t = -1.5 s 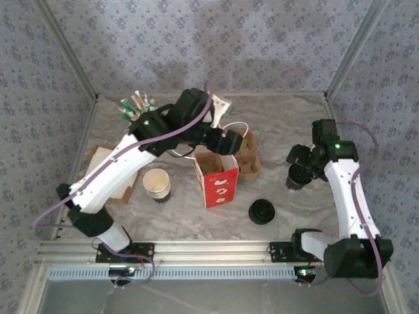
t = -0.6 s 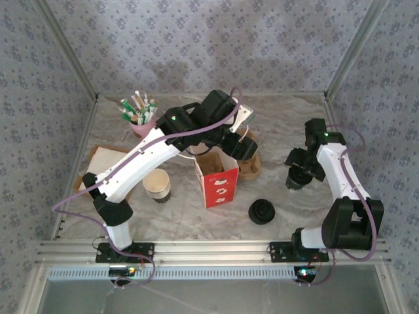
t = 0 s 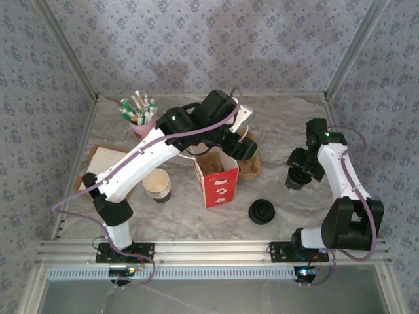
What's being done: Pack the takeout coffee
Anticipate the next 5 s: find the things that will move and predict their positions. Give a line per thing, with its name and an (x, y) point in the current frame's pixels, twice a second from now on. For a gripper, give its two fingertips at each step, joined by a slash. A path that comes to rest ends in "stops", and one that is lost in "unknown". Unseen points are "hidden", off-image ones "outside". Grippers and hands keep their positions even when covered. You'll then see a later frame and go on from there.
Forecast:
black lidded coffee cup: (298, 177) (298, 178) (297, 180) (296, 173) (288, 147) (263, 137) (245, 143) (227, 149) (215, 155) (214, 161) (212, 167)
robot's left gripper: (235, 137)/(253, 149) (235, 137)/(253, 149) (226, 133)/(245, 145) (194, 112)/(215, 117) (175, 101)/(195, 102) (174, 102)/(192, 98) (180, 103)/(197, 99) (189, 104)/(204, 99) (196, 118)/(209, 113) (193, 122)/(207, 118) (184, 124)/(199, 120)
robot's right gripper: (293, 166)/(311, 176) (293, 166)/(311, 176) (293, 168)/(310, 177) (292, 163)/(309, 171) (287, 141)/(305, 146) (268, 134)/(286, 135) (241, 140)/(258, 135) (218, 144)/(235, 137) (211, 149)/(227, 142) (209, 157)/(225, 149) (206, 165)/(221, 156)

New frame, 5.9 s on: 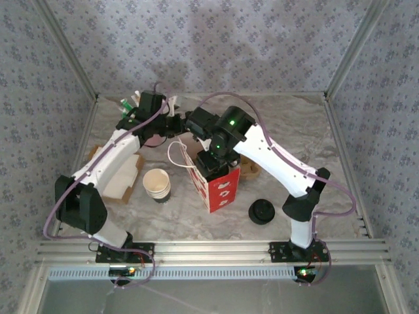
black lidded coffee cup: (215, 171) (218, 176) (219, 176) (217, 177) (217, 178) (218, 180) (219, 182) (220, 184) stops
red paper bag: (209, 169) (212, 175) (213, 176) (213, 176) (213, 176) (213, 176) (213, 176) (214, 178) stops
brown pulp cup carrier: (209, 175) (211, 179) (212, 180) (212, 181) (212, 181) (212, 181) (212, 181) (213, 182) stops
robot's left gripper: (186, 129)/(202, 122) (188, 135)/(203, 130) (171, 132)/(188, 126) (155, 141)/(174, 136) (151, 152)/(170, 148) (151, 153)/(170, 150) (154, 157)/(171, 153) (153, 157)/(171, 154) (152, 160)/(170, 157) (154, 163)/(176, 165) (155, 162)/(178, 167)
robot's right gripper: (207, 171)/(222, 162) (211, 177)/(225, 168) (213, 178)/(227, 169) (209, 176)/(223, 168) (209, 177)/(223, 169) (211, 181)/(225, 173) (212, 185)/(225, 176) (214, 188)/(227, 179) stops

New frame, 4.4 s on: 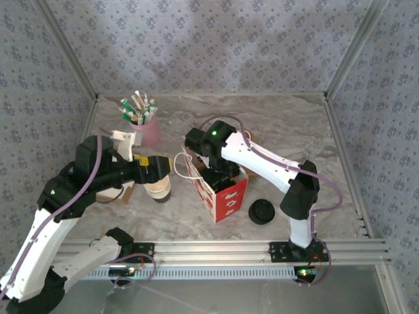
robot's left gripper: (151, 160)/(172, 161) (155, 162)/(178, 167) stops

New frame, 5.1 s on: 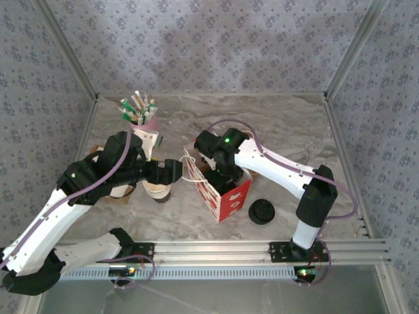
black lidded coffee cup: (224, 188) (225, 189) (225, 190) (225, 191) (225, 191) (225, 192) (226, 193) (226, 194) stops

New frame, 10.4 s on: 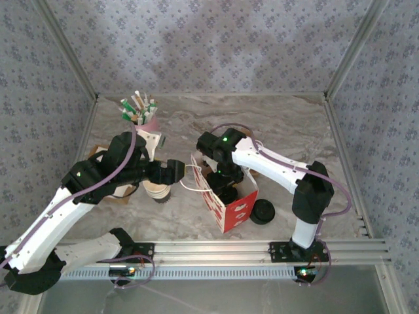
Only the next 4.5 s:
robot's left gripper: (159, 162)/(183, 167) (159, 162)/(183, 167) (159, 160)/(182, 163) (172, 158)/(186, 158) (171, 158)/(185, 158) (170, 158)/(184, 158) (170, 157)/(184, 158) (170, 157)/(184, 157) (170, 158)/(183, 157) (178, 159)/(191, 158)

